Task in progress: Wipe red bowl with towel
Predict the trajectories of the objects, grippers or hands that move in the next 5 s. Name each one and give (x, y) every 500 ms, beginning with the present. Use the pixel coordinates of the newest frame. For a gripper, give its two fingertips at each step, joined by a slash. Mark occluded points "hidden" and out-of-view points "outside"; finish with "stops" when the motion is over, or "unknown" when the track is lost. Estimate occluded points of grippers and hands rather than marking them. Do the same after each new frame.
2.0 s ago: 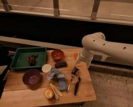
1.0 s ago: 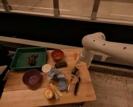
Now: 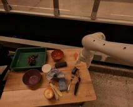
grey patterned towel: (55, 74) (55, 74) (55, 74) (55, 74) (55, 74) (55, 74) (56, 74) (58, 71) (58, 61) (55, 55) (54, 53)
robot's right gripper: (75, 63)/(87, 66) (75, 63)/(87, 66) (64, 64)/(77, 64) (53, 69)/(66, 67) (49, 72)/(61, 69) (50, 70)/(61, 67) (54, 72)/(60, 70) (57, 68)/(58, 68) (58, 56)/(59, 56) (55, 49)/(56, 49) (55, 49)/(55, 49)

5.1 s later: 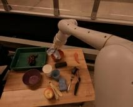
grey patterned towel: (54, 53) (55, 53) (57, 54) (58, 54) (60, 54) (59, 55) (59, 56) (59, 57) (61, 55) (58, 55) (56, 56)
robot's right gripper: (55, 48)/(55, 49) (55, 48)/(55, 48) (60, 49)/(60, 49) (59, 49)/(60, 49) (60, 50)/(61, 50) (60, 52)/(61, 52) (57, 52)/(58, 52) (60, 54)/(61, 54) (63, 52)/(64, 52) (55, 51)/(56, 51) (51, 53)/(52, 53)

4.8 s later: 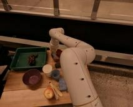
grey patterned towel: (56, 56) (56, 56) (57, 56) (57, 56) (57, 56) (59, 56) (57, 56) (57, 56) (57, 56) (59, 55) (57, 55)
robot's right gripper: (52, 52)/(52, 52) (54, 54)/(55, 54) (59, 54)/(59, 54) (53, 52)/(53, 52) (52, 54)/(53, 54) (59, 55)/(60, 54) (56, 54)/(57, 54) (50, 55)/(51, 55) (57, 56)/(58, 56) (58, 54)/(59, 54) (50, 53)/(51, 53)

